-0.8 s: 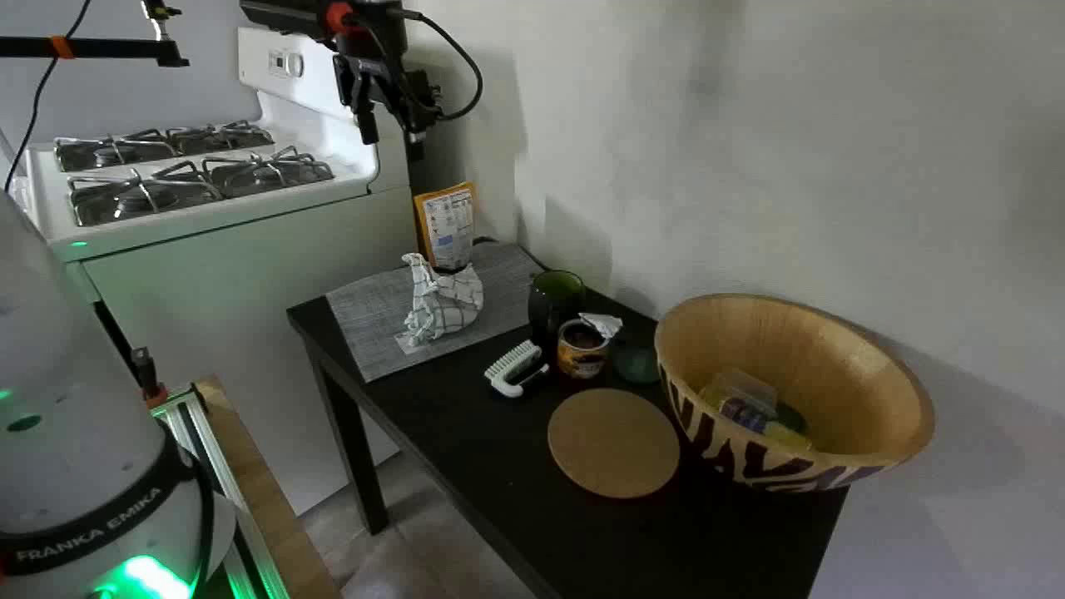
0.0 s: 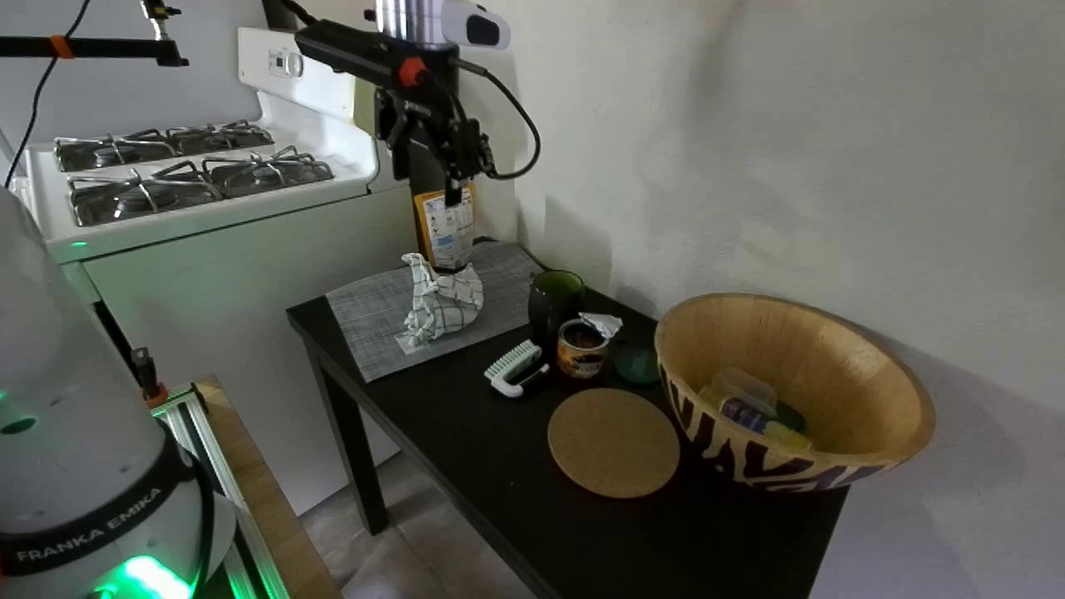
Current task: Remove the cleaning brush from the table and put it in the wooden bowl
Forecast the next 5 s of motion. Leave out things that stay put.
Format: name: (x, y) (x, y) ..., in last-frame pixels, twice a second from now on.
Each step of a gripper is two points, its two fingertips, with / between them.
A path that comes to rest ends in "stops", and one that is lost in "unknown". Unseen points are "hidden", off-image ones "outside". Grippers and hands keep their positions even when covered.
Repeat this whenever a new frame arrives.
gripper: (454, 204)/(406, 181) (506, 307)/(463, 279) (527, 309)/(485, 282) (543, 348)/(506, 312) (552, 391)/(518, 353) (566, 406)/(530, 372) (564, 401)/(525, 371) (557, 403)/(525, 379) (555, 397)/(528, 379) (551, 387)/(522, 369) (541, 393)/(524, 383)

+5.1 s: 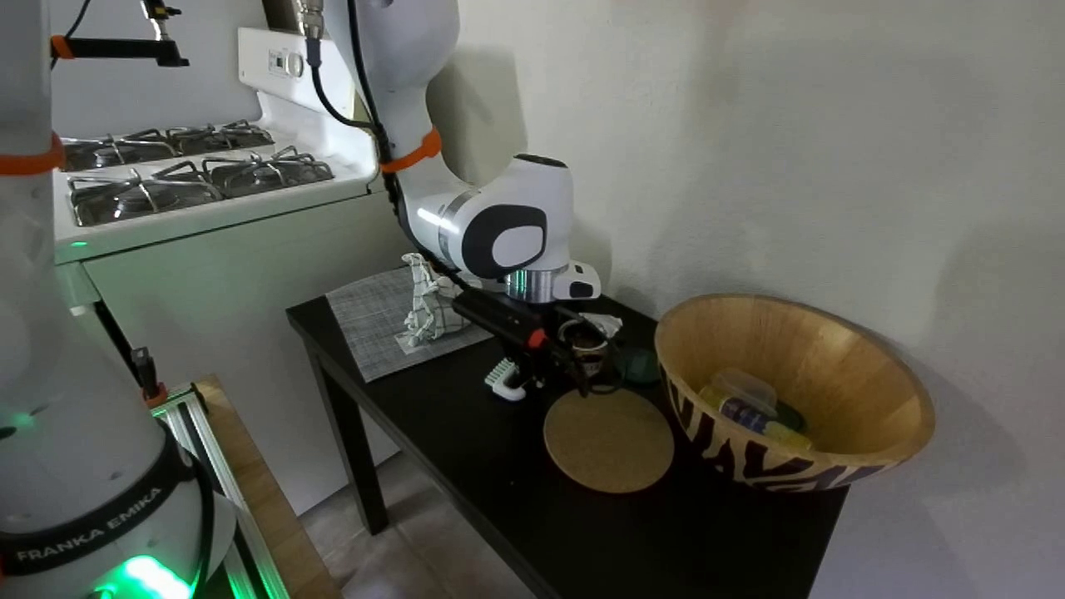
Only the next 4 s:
white cleaning brush: (516, 373) (499, 343) (549, 285) (663, 252) (719, 292) (751, 320) (754, 348) (754, 396) (754, 424)
gripper: (537, 394)/(525, 386) (521, 366)/(513, 361) (534, 284)/(526, 278) (682, 273)/(673, 262) (760, 316)/(753, 304) (775, 360)/(770, 349) (776, 364)/(771, 354) (780, 368)/(767, 339) (727, 287)/(692, 242)

